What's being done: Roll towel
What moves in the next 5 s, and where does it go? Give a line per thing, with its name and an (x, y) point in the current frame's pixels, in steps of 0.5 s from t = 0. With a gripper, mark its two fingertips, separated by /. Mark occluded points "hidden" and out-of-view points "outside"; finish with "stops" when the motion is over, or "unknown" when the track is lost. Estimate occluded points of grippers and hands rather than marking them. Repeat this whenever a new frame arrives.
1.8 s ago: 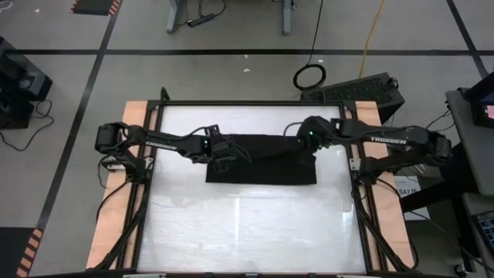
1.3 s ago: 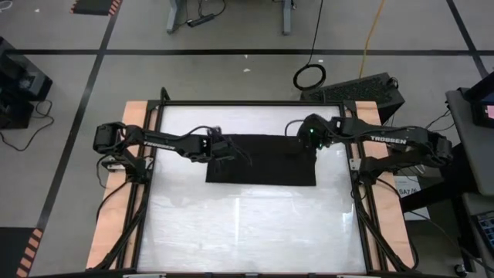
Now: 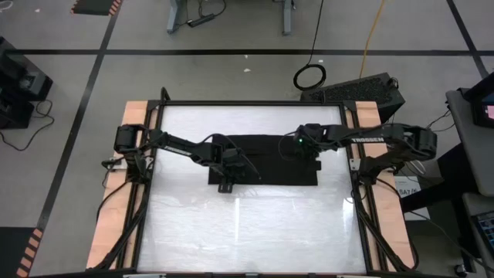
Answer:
black towel: (262, 160) (263, 161) (261, 162) (257, 161) (254, 162) (253, 161) (252, 159) (253, 159) (255, 159) (258, 158) (259, 162)
robot's left gripper: (236, 175)/(234, 183) (234, 178)/(232, 186) (235, 174)/(233, 183) (228, 147)/(228, 157) (220, 145)/(220, 154) (218, 136)/(218, 141) (213, 128)/(213, 129) (206, 117)/(207, 120) (234, 159)/(234, 163) (231, 154)/(230, 157) (231, 128)/(231, 132)
robot's right gripper: (304, 151)/(304, 149) (308, 138)/(309, 137) (291, 161)/(292, 154) (285, 178)/(285, 172) (285, 182)/(285, 177) (285, 182)/(285, 177) (285, 182)/(285, 177) (285, 182)/(285, 177) (288, 173)/(289, 167) (295, 184)/(296, 178) (281, 215)/(281, 209)

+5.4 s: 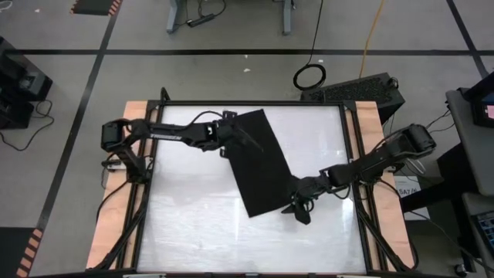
robot's left gripper: (239, 128)/(238, 132) (235, 145)/(235, 150) (236, 161)/(236, 165) (238, 168)/(237, 172) (235, 159)/(233, 163) (238, 179)/(237, 183) (241, 202)/(237, 209) (245, 205)/(241, 212) (245, 208)/(240, 216) (246, 211)/(242, 218) (245, 210)/(244, 210)
robot's right gripper: (281, 212)/(280, 205) (289, 200)/(288, 193) (290, 193)/(290, 185) (284, 199)/(284, 192) (276, 212)/(276, 205) (285, 212)/(282, 204) (286, 219)/(283, 210) (286, 218)/(283, 210) (287, 217)/(284, 209) (289, 215)/(287, 209) (288, 212)/(287, 212)

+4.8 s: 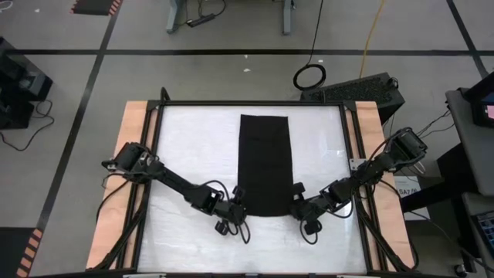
black towel: (265, 166) (267, 170) (267, 174) (267, 175) (268, 175) (268, 175) (269, 176) (269, 176) (267, 175) stops
robot's left gripper: (245, 210)/(244, 213) (243, 214)/(243, 215) (241, 221)/(241, 221) (239, 218)/(239, 218) (240, 215)/(240, 215) (241, 219)/(241, 219) (242, 212)/(242, 212) (244, 205)/(244, 205) (241, 201)/(241, 201) stops
robot's right gripper: (288, 213)/(288, 212) (287, 218)/(287, 218) (285, 226)/(285, 226) (286, 223)/(286, 223) (286, 221)/(286, 221) (287, 228)/(287, 228) (285, 226)/(285, 224) (290, 229)/(289, 224) (287, 238)/(283, 230) (275, 233)/(272, 227) (276, 220)/(274, 214)

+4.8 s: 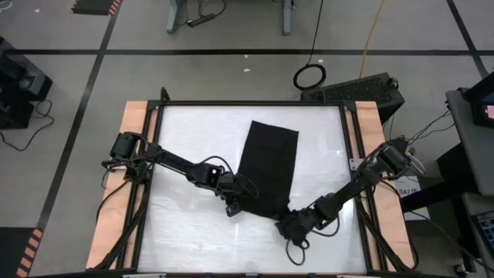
robot's left gripper: (240, 200)/(240, 200) (239, 201)/(239, 202) (238, 203)/(238, 204) (239, 198)/(237, 206) (245, 212)/(239, 225) (246, 207)/(243, 217) (240, 222)/(239, 222) (238, 220)/(238, 220) stops
robot's right gripper: (274, 224)/(272, 218) (276, 216)/(274, 210) (277, 213)/(277, 213) (279, 219)/(279, 219) (278, 221)/(278, 221) (278, 222)/(278, 222) (277, 221)/(277, 221) (282, 213)/(282, 213) (285, 218)/(283, 210) (287, 230)/(282, 219) (283, 227)/(280, 217)

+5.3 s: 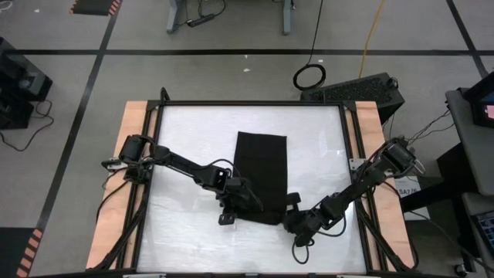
robot's left gripper: (237, 217)/(237, 218) (238, 207)/(235, 216) (242, 214)/(236, 224) (242, 214)/(236, 223) (237, 221)/(237, 223) (236, 220)/(235, 221) (236, 222)/(236, 223) (237, 221)/(237, 222) (237, 221)/(237, 222) (237, 221)/(237, 222) (241, 211)/(238, 217)
robot's right gripper: (283, 219)/(283, 218) (285, 222)/(285, 222) (283, 221)/(283, 221) (280, 221)/(280, 221) (282, 229)/(282, 229) (284, 231)/(284, 231) (290, 232)/(289, 227) (291, 243)/(286, 235) (282, 232)/(279, 226) (282, 225)/(279, 217) (284, 220)/(283, 217)

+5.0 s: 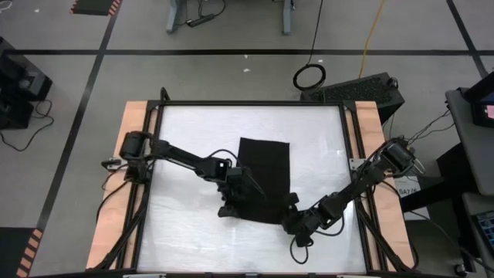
black towel: (262, 181) (262, 181) (261, 184) (264, 190) (265, 193) (265, 191) (265, 189) (263, 189) (262, 193) stops
robot's left gripper: (241, 211)/(238, 217) (241, 198)/(236, 208) (240, 216)/(234, 225) (240, 213)/(237, 218) (237, 228)/(236, 229) (242, 218)/(242, 219) (242, 218)/(241, 218) (241, 218)/(241, 219) (244, 210)/(239, 221) (245, 226)/(238, 237) (246, 216)/(241, 225)
robot's right gripper: (284, 220)/(283, 217) (280, 222)/(279, 222) (278, 226)/(278, 226) (275, 232)/(275, 232) (285, 238)/(283, 231) (283, 236)/(279, 228) (282, 232)/(279, 224) (285, 225)/(284, 225) (286, 235)/(286, 234) (282, 232)/(282, 232) (280, 231)/(280, 231)

